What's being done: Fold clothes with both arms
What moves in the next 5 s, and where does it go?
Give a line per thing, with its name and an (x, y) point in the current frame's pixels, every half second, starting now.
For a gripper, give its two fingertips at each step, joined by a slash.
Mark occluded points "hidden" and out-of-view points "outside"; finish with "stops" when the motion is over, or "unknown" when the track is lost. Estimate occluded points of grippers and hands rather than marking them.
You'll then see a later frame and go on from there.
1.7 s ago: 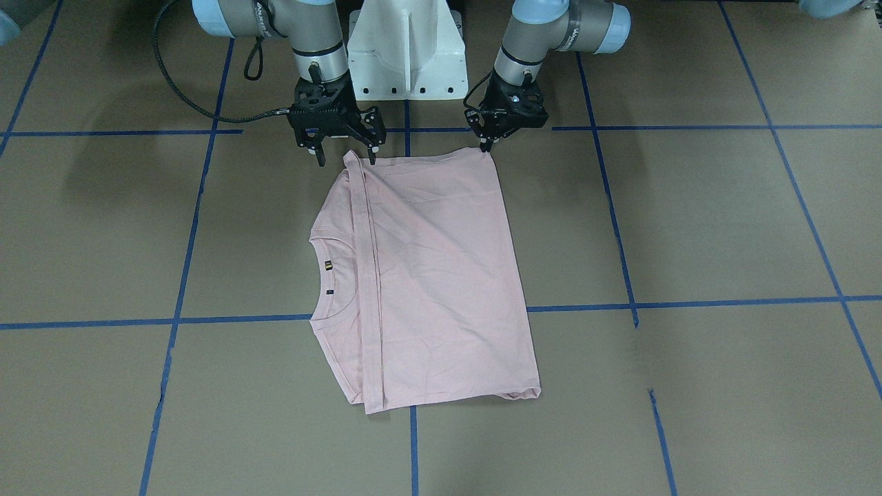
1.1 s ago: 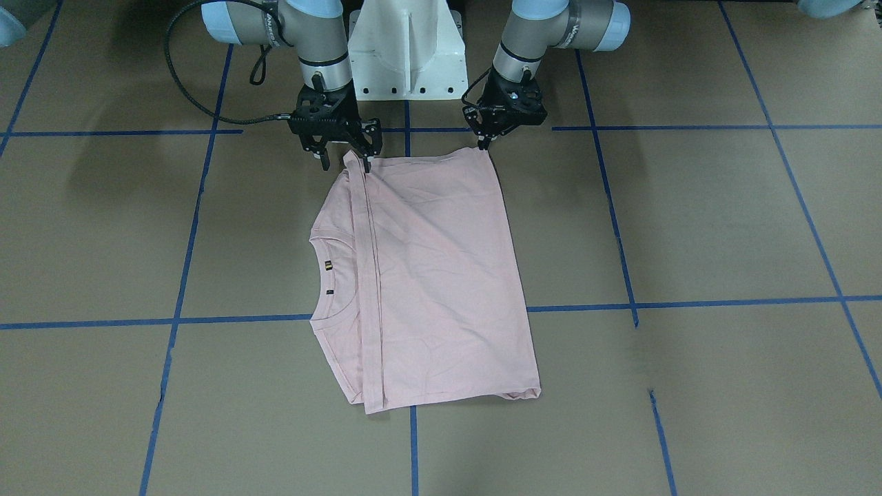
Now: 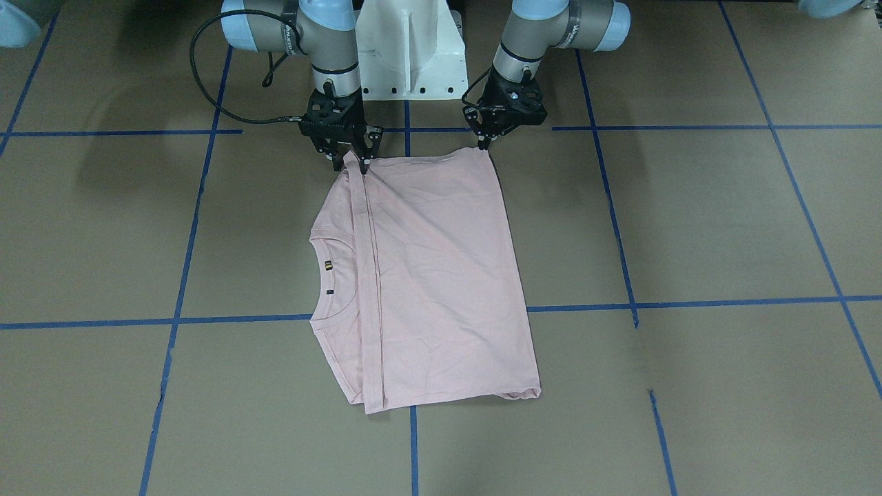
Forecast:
pink t-shirt: (425, 281) (425, 281) (424, 273) (422, 247) (421, 224) (423, 229) (425, 235) (424, 244) stops
robot's left gripper: (481, 149)/(481, 149) (481, 149)/(480, 149) (480, 148)/(480, 148) (475, 131)/(474, 130) (474, 70)/(474, 70) (477, 60)/(476, 60) (499, 147)/(498, 147) (528, 229)/(527, 229) (577, 294)/(542, 289) (631, 272)/(574, 256) (836, 221)/(761, 200)
robot's right gripper: (364, 172)/(339, 169) (358, 173)/(346, 171) (357, 175)/(356, 174) (359, 164)/(358, 164) (346, 114)/(345, 114) (344, 103)/(343, 103) (354, 181)/(353, 180) (364, 253)/(361, 253) (381, 331)/(342, 324) (312, 340)/(251, 336) (45, 293)/outside

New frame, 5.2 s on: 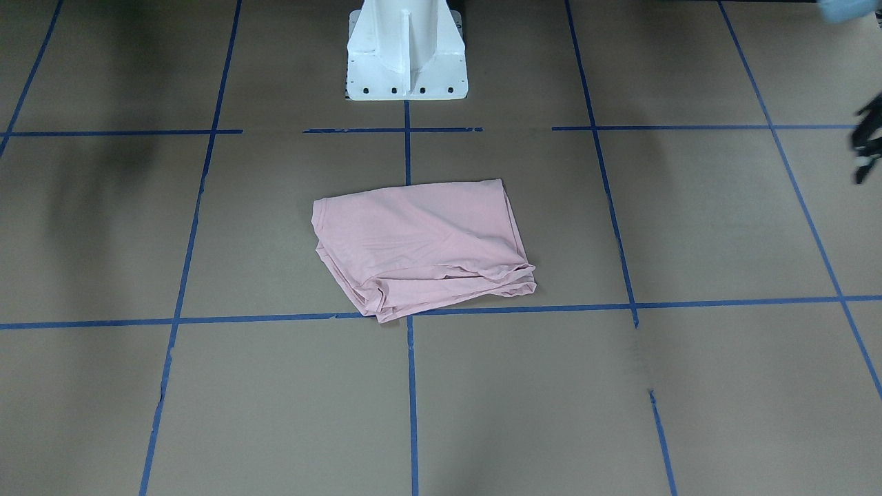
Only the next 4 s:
robot's left gripper: outside/(852, 184) outside outside outside outside stops

